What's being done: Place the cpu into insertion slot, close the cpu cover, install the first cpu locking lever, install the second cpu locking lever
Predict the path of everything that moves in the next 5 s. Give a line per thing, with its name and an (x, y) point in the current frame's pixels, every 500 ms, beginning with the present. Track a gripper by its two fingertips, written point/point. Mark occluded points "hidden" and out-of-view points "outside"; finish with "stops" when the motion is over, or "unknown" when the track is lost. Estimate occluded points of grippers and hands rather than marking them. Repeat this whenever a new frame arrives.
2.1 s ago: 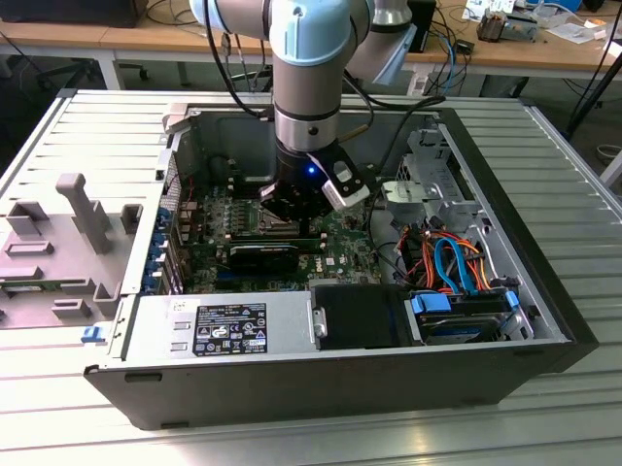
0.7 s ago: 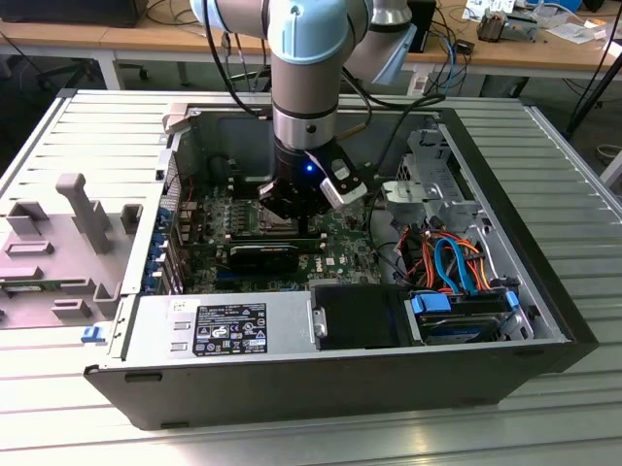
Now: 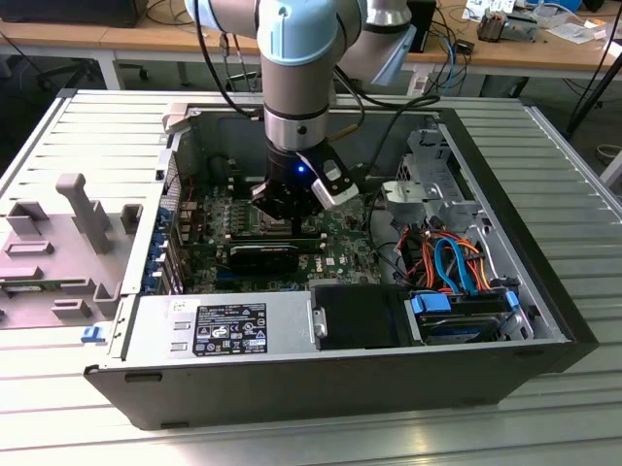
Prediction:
gripper: (296, 232)/(296, 232) (284, 232)/(283, 232) (272, 233)/(271, 233) (257, 232)/(256, 233) (252, 233)/(251, 233) stops

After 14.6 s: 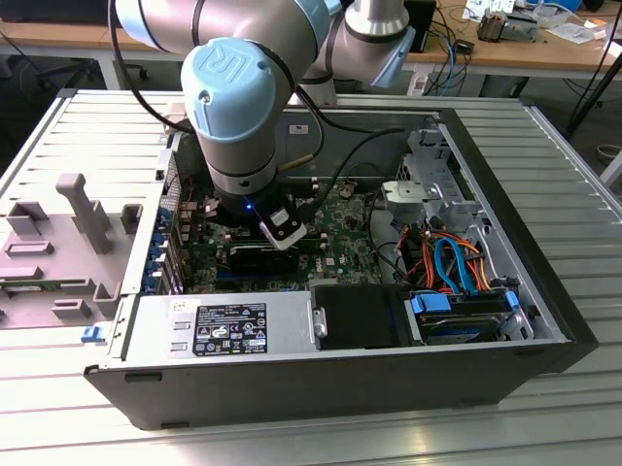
gripper: (256, 231)/(256, 231) (256, 231)/(256, 231) (256, 229)/(256, 229) (256, 229)/(256, 229) (256, 229)/(256, 229) (256, 229)/(256, 229) (256, 231)/(256, 231) (256, 228)/(255, 228) (258, 227)/(258, 227) (265, 226)/(265, 226) (268, 225)/(268, 225)

